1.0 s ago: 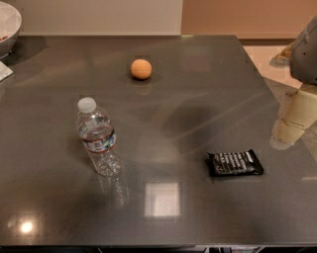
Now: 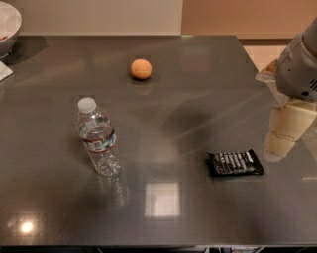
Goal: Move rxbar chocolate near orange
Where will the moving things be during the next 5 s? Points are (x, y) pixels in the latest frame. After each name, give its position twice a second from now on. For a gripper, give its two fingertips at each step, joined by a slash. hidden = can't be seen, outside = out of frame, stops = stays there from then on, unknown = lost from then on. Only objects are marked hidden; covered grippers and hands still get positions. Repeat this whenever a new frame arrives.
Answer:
black chocolate snack bar: (235, 164) (235, 164) (235, 164) (235, 164) (235, 164) (235, 164) (235, 164) (236, 164) (237, 163) (223, 148) (209, 134)
robot gripper with beige fingers: (271, 159)/(258, 78) (263, 178)/(240, 100) (258, 189)/(232, 113) (255, 195)/(227, 122) (255, 197)/(226, 126) (247, 191)/(226, 139) (241, 181)/(227, 149) (240, 175)/(230, 153) (241, 172)/(230, 152) (227, 157)/(218, 139) (212, 143)/(205, 125)

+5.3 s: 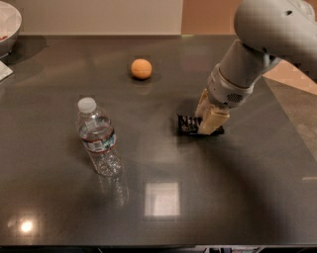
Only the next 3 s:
black chocolate snack bar: (200, 125) (189, 109) (178, 94) (172, 87) (168, 82) (166, 81) (167, 84)
robot gripper with beige fingers: (203, 133)/(196, 117) (191, 117)/(186, 102) (180, 101)/(175, 87) (173, 93)/(170, 80) (169, 88)/(166, 76) (167, 89)/(164, 70) (169, 99)/(165, 58)

